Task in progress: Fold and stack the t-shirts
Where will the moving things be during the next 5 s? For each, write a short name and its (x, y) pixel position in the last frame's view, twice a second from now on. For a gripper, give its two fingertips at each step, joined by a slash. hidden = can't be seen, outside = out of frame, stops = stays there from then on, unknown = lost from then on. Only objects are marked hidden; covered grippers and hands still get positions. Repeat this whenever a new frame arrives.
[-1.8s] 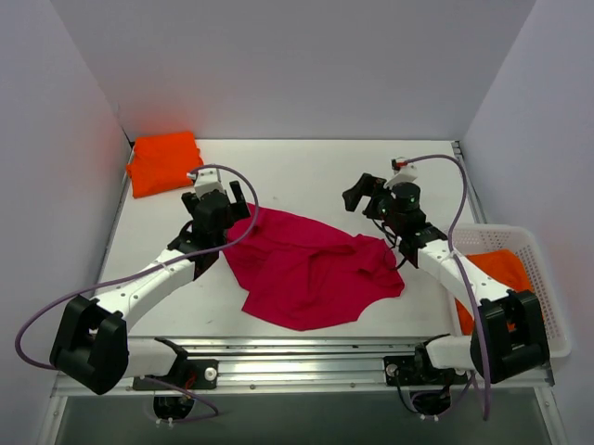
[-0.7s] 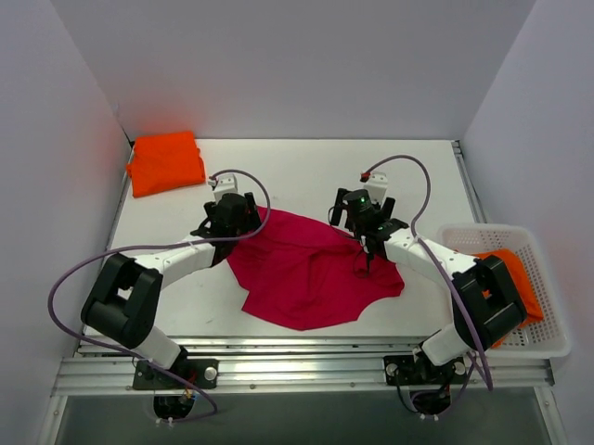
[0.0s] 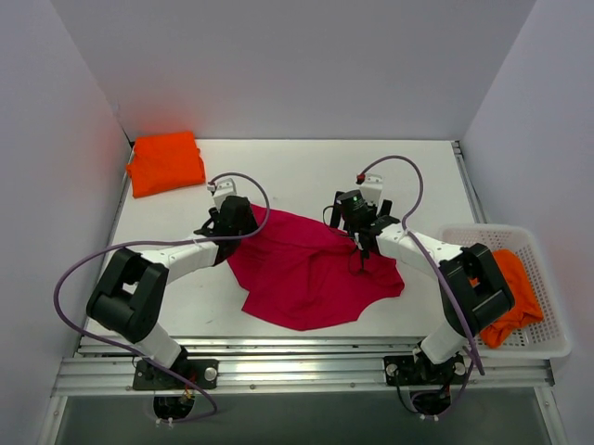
left gripper: (213, 210)/(246, 198) (224, 221)/(253, 209) (222, 219)/(250, 208) (220, 217)/(248, 208) (223, 210)/(253, 205) (230, 209)/(254, 205) (238, 210)/(250, 207) (242, 209)/(248, 207) (242, 208)/(248, 207) (244, 203)/(249, 202) (240, 195)/(246, 194)
right gripper: (334, 227)/(378, 231) (333, 227)/(377, 231) (333, 228)/(376, 232) (332, 229)/(374, 233) (331, 228)/(373, 232) (330, 229)/(373, 232) (330, 230)/(371, 233) (329, 230)/(370, 233) (329, 231)/(370, 234) (333, 230)/(375, 234) (332, 235)/(374, 246)

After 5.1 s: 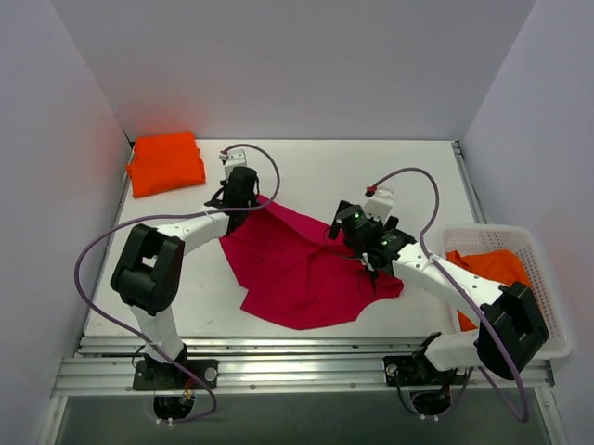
right gripper: (331, 237)/(373, 250) (337, 255)/(376, 270) (347, 251)/(379, 266) (345, 250)/(374, 263) (334, 244)/(365, 256) (334, 246)/(361, 256) (339, 249)/(357, 257) (343, 251)/(353, 256) (345, 252)/(351, 255) (346, 249)/(350, 251) (345, 244)/(350, 246)

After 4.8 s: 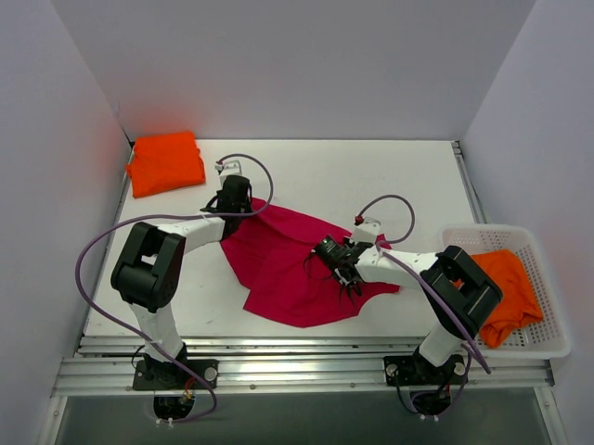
crimson t-shirt: (302, 263) (302, 263) (302, 263) (294, 260) (285, 257) (295, 248) (308, 240) (285, 228) (284, 227) (281, 212) (281, 210)
left gripper: (233, 197)/(239, 197) (233, 197)/(238, 197) (232, 197)/(238, 197) (230, 191)/(235, 190) (226, 183)/(232, 182) (186, 174)/(191, 174) (134, 148)/(139, 150) (183, 124)/(189, 124) (221, 157)/(226, 157) (213, 140)/(219, 139) (203, 158)/(221, 157)
right gripper: (346, 246)/(351, 248) (345, 240)/(349, 243) (346, 239)/(351, 241) (346, 229)/(351, 232) (346, 218)/(352, 221) (401, 189)/(406, 192) (446, 143)/(450, 145) (379, 130)/(384, 131) (347, 167)/(353, 168) (345, 141)/(350, 142) (349, 160)/(363, 167)

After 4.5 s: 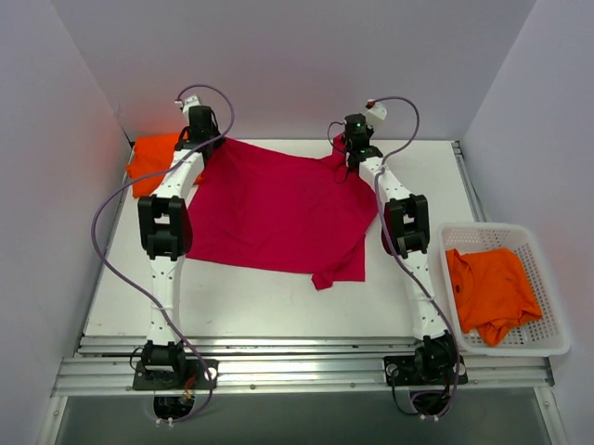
crimson t-shirt: (281, 210) (281, 210) (281, 210) (280, 210) (280, 210) (280, 210) (281, 211) (285, 212) (295, 217) (300, 221) (302, 222)
left gripper: (213, 138)/(218, 137) (202, 160)/(221, 159) (192, 181)/(225, 181) (182, 202)/(228, 202) (184, 212)/(229, 214) (185, 220)/(229, 223) (182, 219)/(227, 222) (181, 218)/(226, 221) (180, 217)/(226, 220) (177, 210)/(224, 211) (171, 198)/(221, 195)
right gripper: (344, 139)/(350, 140) (350, 162)/(365, 169) (355, 185)/(379, 198) (361, 208)/(394, 227) (356, 231)/(384, 248) (353, 251)/(371, 262) (364, 256)/(370, 260) (382, 260)/(387, 264) (402, 275)/(407, 279) (397, 264)/(411, 260) (370, 229)/(399, 209)

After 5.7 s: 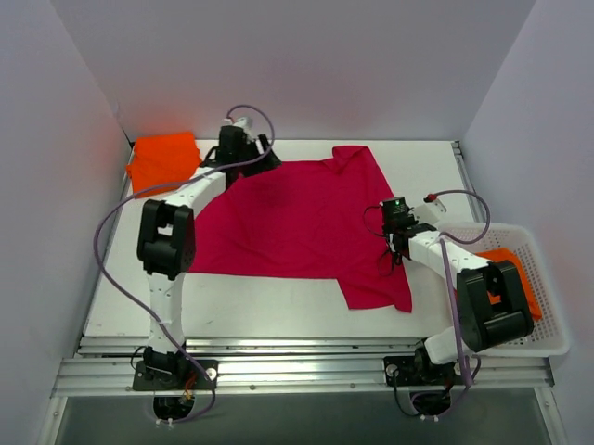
crimson t-shirt: (302, 222) (302, 222) (290, 213) (272, 201) (285, 205) (291, 209) (291, 209) (286, 207) (285, 207) (289, 210) (295, 217)
left gripper: (243, 139)/(264, 135) (285, 157)/(300, 154) (276, 153)/(282, 150) (249, 145)/(254, 142) (283, 153)/(288, 152) (285, 156)/(291, 154) (285, 156)/(291, 154) (265, 156)/(271, 154) (258, 156)/(263, 154) (267, 159)/(277, 157) (283, 161)/(306, 160)
right gripper: (384, 213)/(412, 221) (385, 222)/(411, 228) (383, 224)/(408, 230) (375, 219)/(398, 225) (361, 205)/(383, 211) (360, 205)/(379, 210) (363, 212)/(370, 215) (371, 214)/(377, 216) (378, 217)/(384, 218) (377, 214)/(389, 210) (353, 185)/(381, 163)

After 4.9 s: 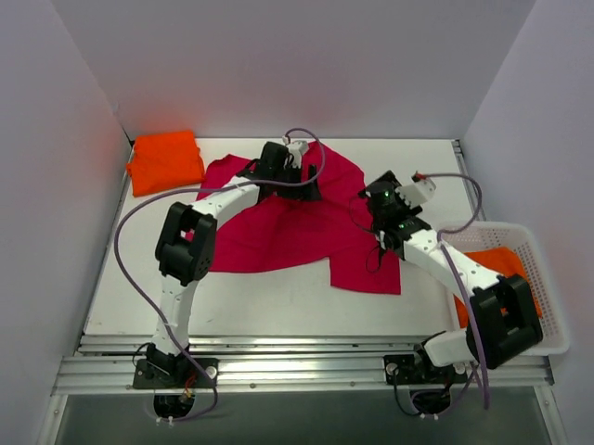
crimson t-shirt: (295, 217) (295, 220) (295, 220) (305, 221) (308, 224) stops
left gripper: (291, 165)/(313, 165) (249, 142)/(274, 140) (220, 161)/(246, 158) (208, 167)/(236, 164) (198, 187)/(231, 183) (196, 195)/(232, 189) (194, 197)/(233, 186) (193, 198)/(234, 184) (196, 199)/(236, 185) stops
right gripper: (361, 194)/(391, 172) (319, 143)/(339, 120) (328, 160)/(341, 146) (358, 167)/(369, 156) (370, 171)/(381, 162) (367, 166)/(381, 154) (356, 156)/(374, 140) (345, 146)/(367, 125) (344, 149)/(365, 130) (343, 147)/(364, 128) (347, 152)/(358, 143)

